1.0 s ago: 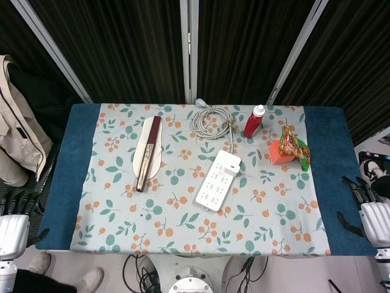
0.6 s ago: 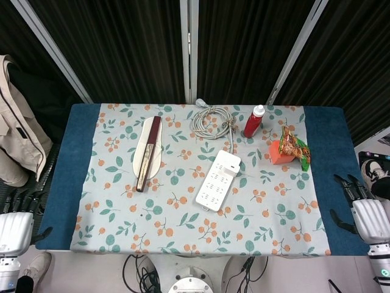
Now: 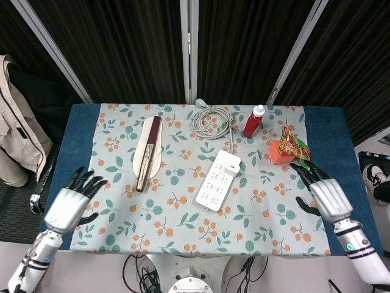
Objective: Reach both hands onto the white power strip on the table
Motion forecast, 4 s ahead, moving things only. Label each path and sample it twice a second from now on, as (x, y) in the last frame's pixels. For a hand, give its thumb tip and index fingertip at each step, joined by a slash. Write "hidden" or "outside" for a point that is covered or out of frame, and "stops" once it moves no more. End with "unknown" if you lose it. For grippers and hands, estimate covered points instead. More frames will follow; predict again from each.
left robot hand: (97, 214)/(107, 181) (175, 225)/(201, 204) (190, 219)/(216, 201) (193, 219)/(218, 201) (194, 220)/(218, 200) (194, 220)/(218, 200) (194, 219)/(218, 199) (194, 219)/(217, 198) (189, 215)/(213, 193)
right robot hand: (297, 198)/(291, 165) (243, 180)/(230, 151) (232, 179)/(216, 155) (231, 177)/(219, 159) (231, 175)/(222, 162) (230, 175)/(222, 164) (232, 176)/(224, 165) (233, 176)/(225, 166) (239, 178)/(233, 167)

